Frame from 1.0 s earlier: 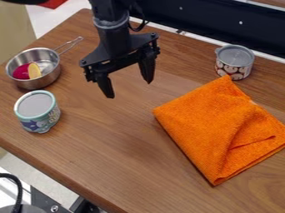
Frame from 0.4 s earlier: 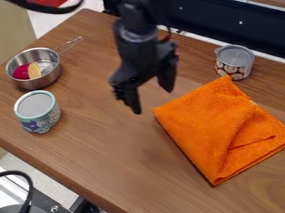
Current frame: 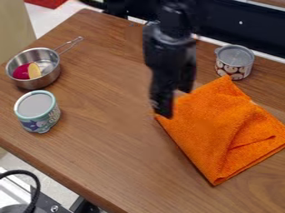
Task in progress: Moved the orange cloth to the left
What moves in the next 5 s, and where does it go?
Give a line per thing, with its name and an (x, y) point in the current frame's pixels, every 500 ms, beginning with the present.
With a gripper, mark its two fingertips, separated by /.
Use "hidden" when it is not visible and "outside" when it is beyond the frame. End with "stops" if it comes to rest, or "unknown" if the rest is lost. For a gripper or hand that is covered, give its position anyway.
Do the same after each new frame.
orange cloth: (221, 127) (221, 127) (221, 127) (209, 129) (189, 133) (170, 135) (153, 134) (136, 132) (132, 133) stops
black robot gripper: (169, 118)/(187, 92) (215, 124)/(224, 99) (224, 129)/(229, 115) (207, 135)/(211, 127) (183, 137)/(189, 132) (159, 138)/(166, 135) (139, 134)/(146, 133) (118, 129)/(126, 130) (111, 120)/(134, 115) (110, 111)/(150, 101) (123, 112)/(163, 102)

